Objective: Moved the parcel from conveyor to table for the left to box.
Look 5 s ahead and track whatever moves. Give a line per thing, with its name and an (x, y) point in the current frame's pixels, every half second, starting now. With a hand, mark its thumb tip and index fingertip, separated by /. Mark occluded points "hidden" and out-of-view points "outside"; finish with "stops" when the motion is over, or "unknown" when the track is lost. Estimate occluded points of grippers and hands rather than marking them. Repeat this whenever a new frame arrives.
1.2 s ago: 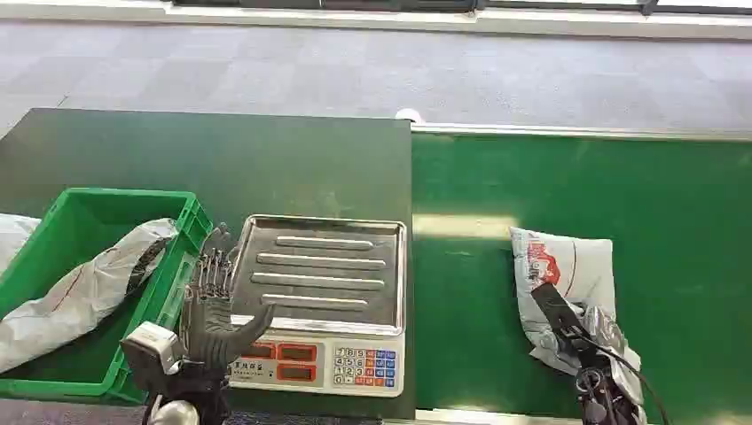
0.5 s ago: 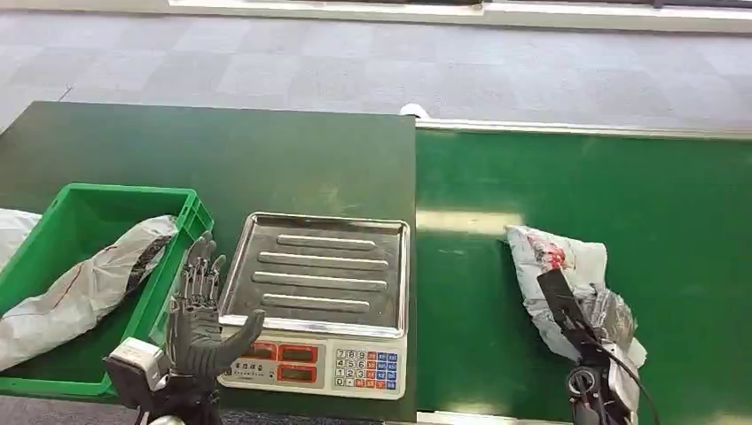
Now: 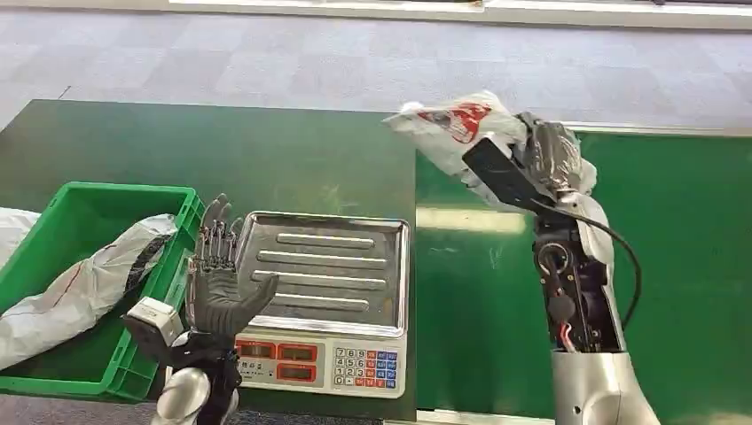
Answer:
white plastic parcel with red print: (488, 153) (383, 183) (317, 207) (311, 222) (319, 228) (335, 231) (341, 232) (341, 232) (341, 232) (342, 232) (347, 234)
left robot hand: (275, 277)/(223, 195) (273, 251)/(214, 174) (261, 232)/(196, 163) (236, 226)/(163, 168) (233, 236)/(162, 176) (239, 257)/(173, 189) (263, 273)/(210, 191) (295, 279)/(254, 181) (302, 261)/(273, 170) (311, 247)/(295, 179) (312, 241)/(298, 193)
right robot hand: (499, 149)/(521, 117) (392, 168)/(399, 135) (325, 181)/(325, 137) (320, 186)/(323, 116) (348, 171)/(377, 77) (418, 181)/(485, 82) (477, 231)/(566, 146) (512, 285)/(611, 212) (517, 312)/(609, 237) (502, 314)/(582, 237) (493, 308)/(568, 231)

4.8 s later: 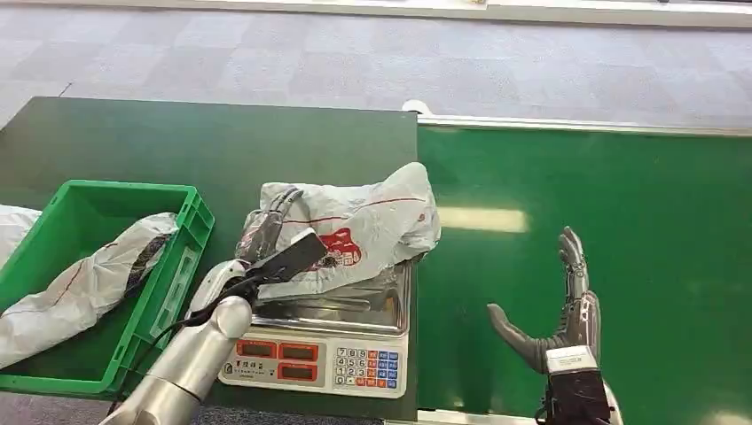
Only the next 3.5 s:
white plastic parcel with red print: (343, 231) (353, 239) (363, 247) (251, 223) (139, 199) (119, 220) (129, 229) (120, 231)
left robot hand: (315, 243)/(301, 191) (307, 238)/(294, 195) (300, 234)/(287, 198) (188, 223)/(169, 189) (76, 213)/(52, 180) (78, 218)/(53, 204) (123, 271)/(93, 204) (193, 309)/(125, 248)
right robot hand: (492, 306)/(568, 229) (493, 309)/(568, 234) (495, 312)/(569, 238) (502, 328)/(578, 255) (510, 343)/(588, 272) (504, 336)/(584, 264) (496, 335)/(572, 264) (491, 338)/(563, 267)

